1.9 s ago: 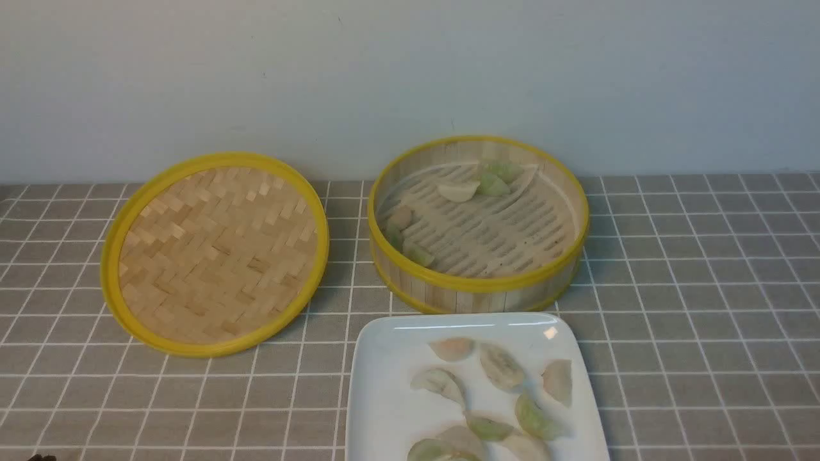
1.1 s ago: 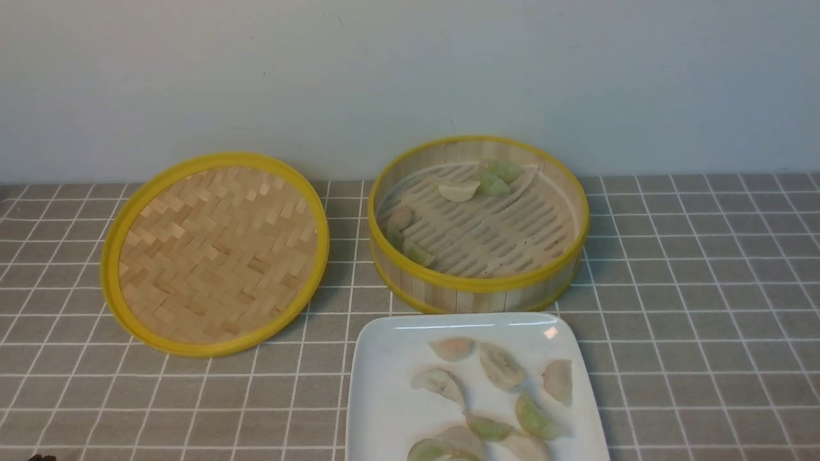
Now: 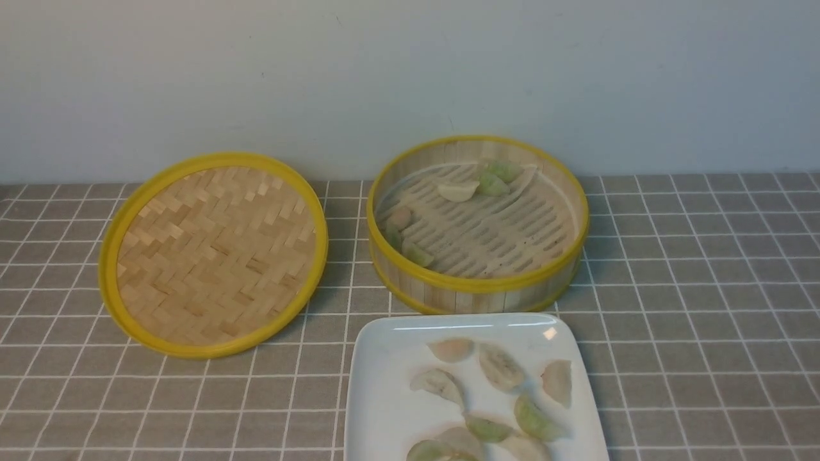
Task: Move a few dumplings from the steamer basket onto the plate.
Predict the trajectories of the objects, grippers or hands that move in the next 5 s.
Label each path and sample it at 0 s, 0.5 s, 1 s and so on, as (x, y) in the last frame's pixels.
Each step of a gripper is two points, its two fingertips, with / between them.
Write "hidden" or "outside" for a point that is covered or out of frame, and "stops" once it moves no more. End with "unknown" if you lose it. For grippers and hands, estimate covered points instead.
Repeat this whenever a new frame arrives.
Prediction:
pink dumpling: (400, 219) (400, 219) (400, 219) (400, 219) (400, 219) (402, 223) (416, 160) (416, 161) (389, 392) (404, 428) (404, 428)
robot's left gripper: outside (117, 173)/(117, 173) (329, 200)/(329, 200) (414, 163)/(414, 163) (407, 199)/(424, 210) (399, 215)/(424, 230) (413, 203)/(424, 210) (417, 151)/(433, 157) (399, 389)/(413, 398) (408, 383)/(447, 403) (326, 281)/(326, 281)
robot's right gripper: outside outside outside outside outside outside outside outside outside (790, 275)/(791, 275) (594, 146)/(597, 145)

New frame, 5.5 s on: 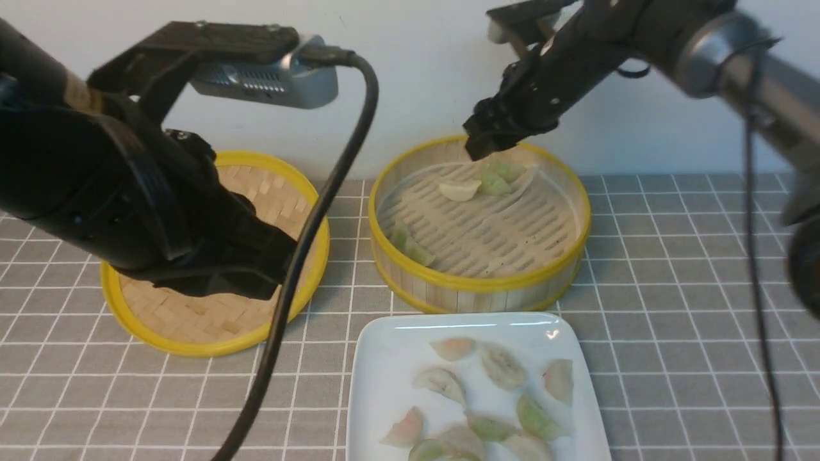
white dumpling: (459, 190) hidden (447, 183) (422, 200) (425, 203) hidden (415, 178) (438, 172) (523, 311) (512, 344) (510, 351)
robot's right gripper: (472, 151)/(496, 143) (445, 199)/(465, 186) (460, 190)/(462, 188) (458, 151)/(458, 151) (422, 183)/(444, 167) (420, 220)/(446, 200) (436, 203)/(442, 199) (465, 185)/(472, 181) (557, 320)/(565, 315) (519, 388)/(545, 376) (659, 253)/(660, 252)

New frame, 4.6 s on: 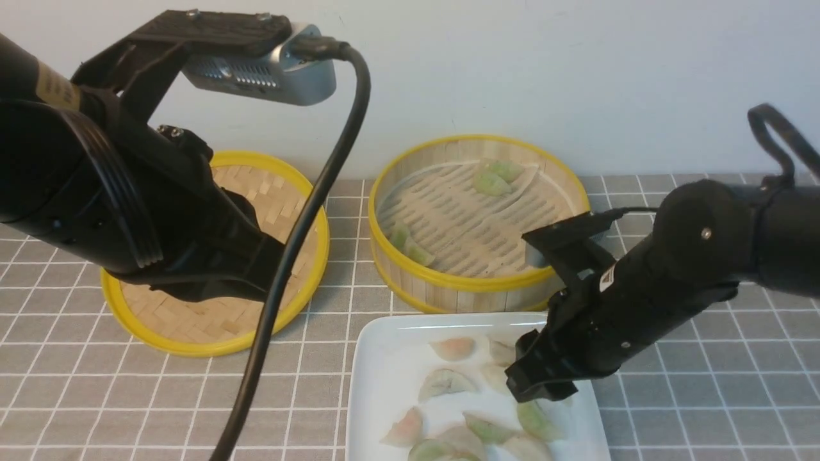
robot's left gripper: (274, 284)/(274, 284) (282, 267)/(282, 267) (313, 219)/(313, 219) (218, 230)/(218, 230) (156, 290)/(156, 290) (142, 309)/(142, 309) (41, 444)/(41, 444) outside outside stops
robot's right gripper: (519, 384)/(547, 370) (788, 227)/(788, 227) outside outside outside outside outside outside outside outside outside

